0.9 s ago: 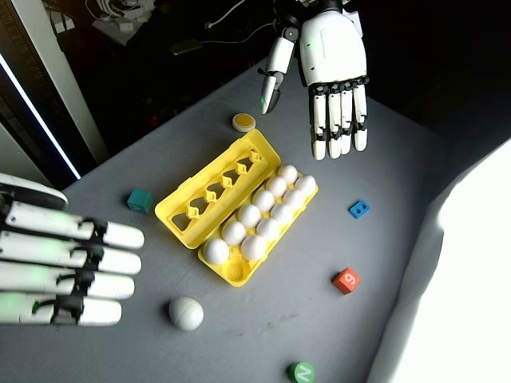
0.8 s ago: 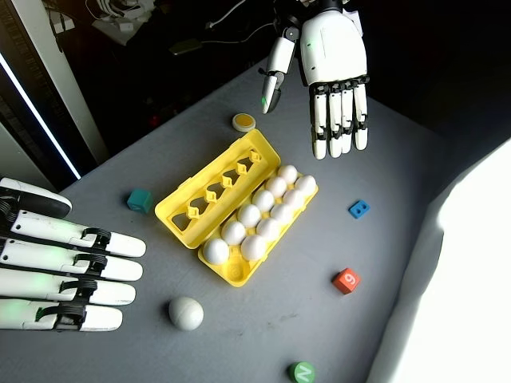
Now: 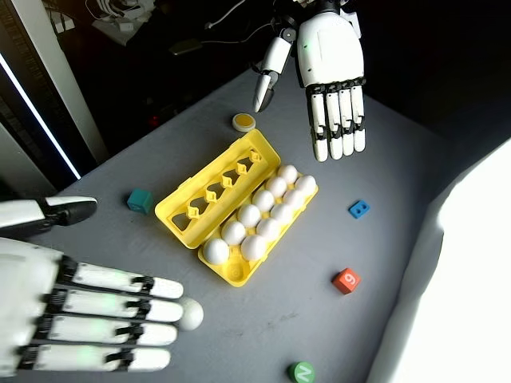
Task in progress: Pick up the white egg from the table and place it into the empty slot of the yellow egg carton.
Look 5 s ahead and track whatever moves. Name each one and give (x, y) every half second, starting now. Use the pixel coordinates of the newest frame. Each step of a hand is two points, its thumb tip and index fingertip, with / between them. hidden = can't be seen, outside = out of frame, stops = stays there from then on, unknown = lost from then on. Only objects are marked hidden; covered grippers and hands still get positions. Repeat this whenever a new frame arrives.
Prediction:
left robot hand: (96, 205)/(182, 290) (148, 251)/(216, 323) (163, 268)/(224, 325) (178, 285)/(232, 328) (181, 294)/(227, 327) (179, 301)/(215, 324) (177, 307)/(205, 319) (176, 310)/(201, 314) (201, 294)/(231, 300) (219, 264)/(252, 270) (220, 254)/(252, 254)

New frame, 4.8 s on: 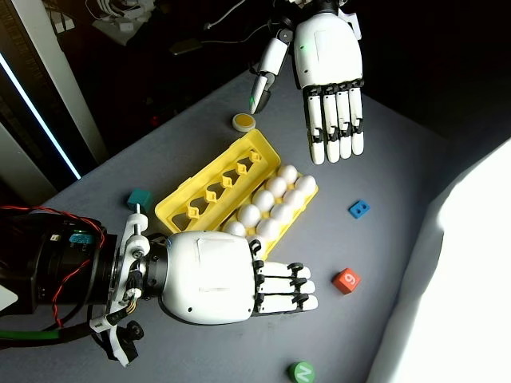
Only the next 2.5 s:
left robot hand: (219, 254)/(252, 255) (224, 255)/(255, 252) (221, 251)/(263, 247) (206, 226)/(287, 264) (132, 219)/(209, 251) (68, 223)/(148, 258)

